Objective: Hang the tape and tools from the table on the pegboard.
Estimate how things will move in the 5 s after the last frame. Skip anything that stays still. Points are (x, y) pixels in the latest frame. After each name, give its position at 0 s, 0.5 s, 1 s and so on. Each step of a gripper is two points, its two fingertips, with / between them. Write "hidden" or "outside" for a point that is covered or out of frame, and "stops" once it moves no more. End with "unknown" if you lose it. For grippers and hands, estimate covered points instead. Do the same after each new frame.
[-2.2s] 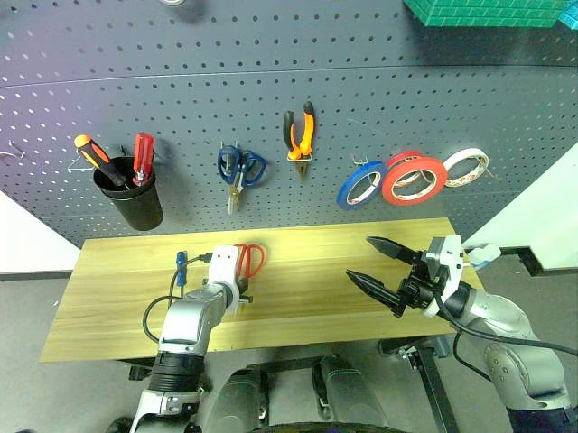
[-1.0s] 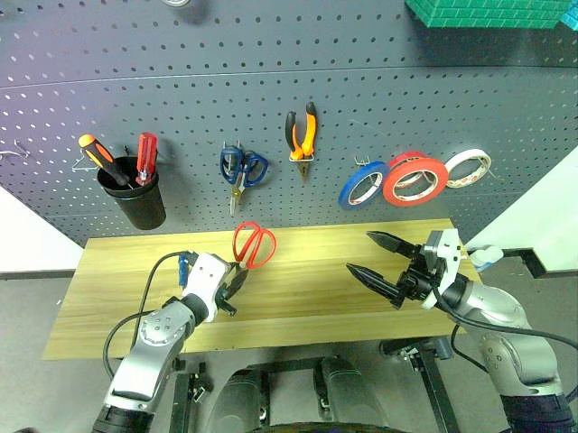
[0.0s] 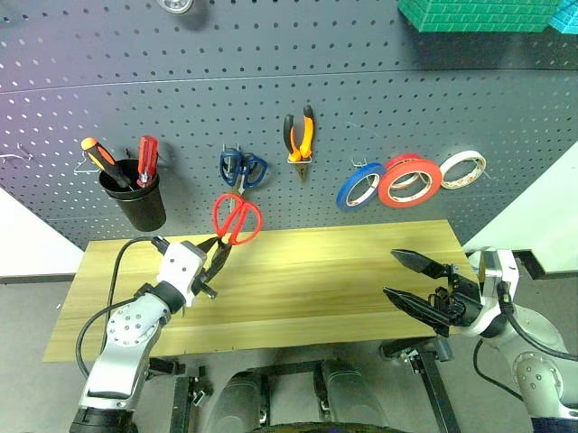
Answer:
red-handled scissors: (233, 226) (228, 213) (232, 206) (238, 196) (243, 188) (241, 190) (238, 192) (238, 191) (240, 189) (238, 190) (240, 184)
left gripper: (223, 235)/(231, 241) (218, 224)/(226, 230) (221, 217)/(229, 225) (225, 206)/(234, 216) (231, 197)/(242, 207) (231, 195)/(245, 207) (231, 193)/(248, 207) (205, 220)/(238, 232) (178, 254)/(220, 258) (158, 259)/(199, 258) (158, 261)/(195, 260)
right gripper: (390, 251)/(383, 289) (396, 247)/(384, 281) (395, 249)/(381, 281) (400, 259)/(387, 291) (406, 262)/(396, 299) (412, 258)/(404, 295) (419, 253)/(413, 291) (413, 252)/(407, 290) (406, 251)/(400, 290) (389, 258)/(388, 304) (389, 266)/(386, 312)

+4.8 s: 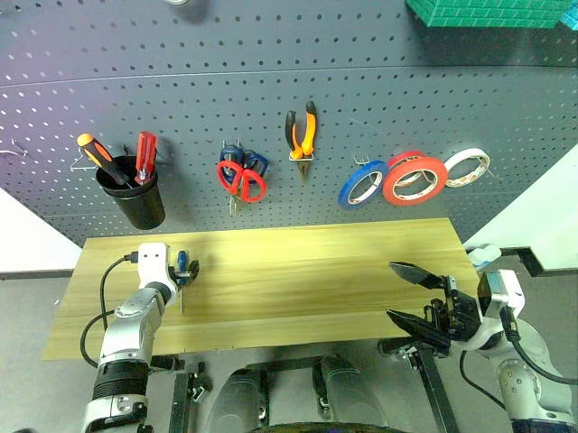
red-handled scissors: (240, 187) (240, 181) (239, 179) (236, 179) (241, 179) (246, 187) (249, 197) (255, 200) stops
blue-handled screwdriver: (182, 277) (181, 269) (179, 268) (179, 272) (171, 266) (176, 259) (173, 228) (159, 177) (129, 123) (121, 103) (129, 126)
left gripper: (157, 261)/(198, 260) (160, 261)/(192, 260) (171, 264)/(187, 263) (175, 268)/(184, 268) (168, 266)/(176, 266) (172, 259)/(182, 262) (167, 225)/(180, 231) (153, 174)/(168, 180) (122, 121)/(140, 128) (113, 102)/(130, 107) (120, 127)/(138, 130)
right gripper: (388, 263)/(386, 310) (391, 269)/(387, 316) (383, 258)/(377, 305) (383, 247)/(377, 292) (378, 243)/(375, 289) (377, 243)/(376, 287) (378, 235)/(376, 276) (387, 239)/(386, 277) (396, 242)/(395, 278) (398, 246)/(396, 282) (395, 259)/(394, 296)

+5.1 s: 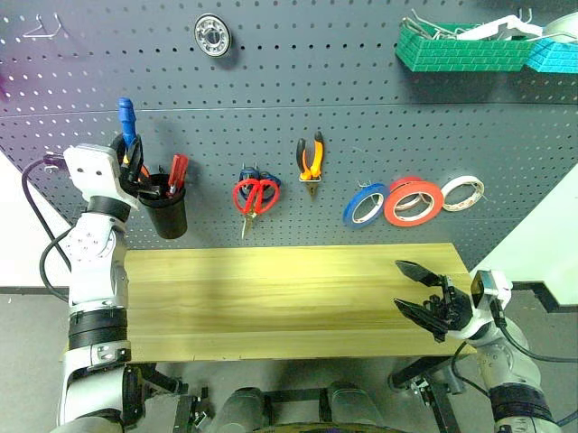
blue-handled screwdriver: (130, 132) (139, 126) (146, 146) (147, 161) (147, 170) hidden hidden hidden (136, 193) stops
left gripper: (122, 133)/(139, 135) (131, 127)/(147, 129) (139, 146)/(154, 147) (140, 161)/(154, 163) (138, 170)/(159, 173) (135, 168)/(175, 175) (134, 151)/(183, 160) (172, 151)/(217, 170) (228, 190)/(263, 218) (231, 230)/(261, 252) (207, 244)/(240, 258)
right gripper: (395, 262)/(394, 300) (392, 255)/(391, 294) (389, 254)/(386, 292) (394, 242)/(390, 279) (396, 233)/(391, 271) (392, 228)/(387, 266) (390, 226)/(385, 264) (390, 227)/(386, 264) (380, 230)/(373, 263) (376, 242)/(359, 265) (401, 262)/(374, 272)

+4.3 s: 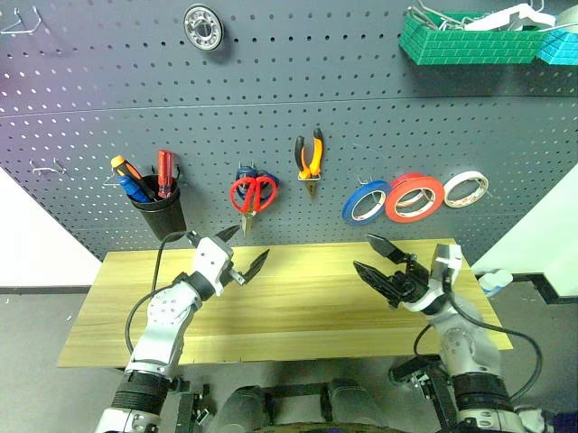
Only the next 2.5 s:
left gripper: (240, 225)/(269, 249) (217, 238)/(248, 255) (193, 252)/(228, 262) (174, 267)/(211, 271) (186, 266)/(222, 271) (195, 264)/(230, 272)
right gripper: (366, 235)/(353, 262) (391, 254)/(368, 269) (417, 274)/(383, 277) (439, 293)/(399, 289) (431, 291)/(392, 287) (426, 291)/(387, 288)

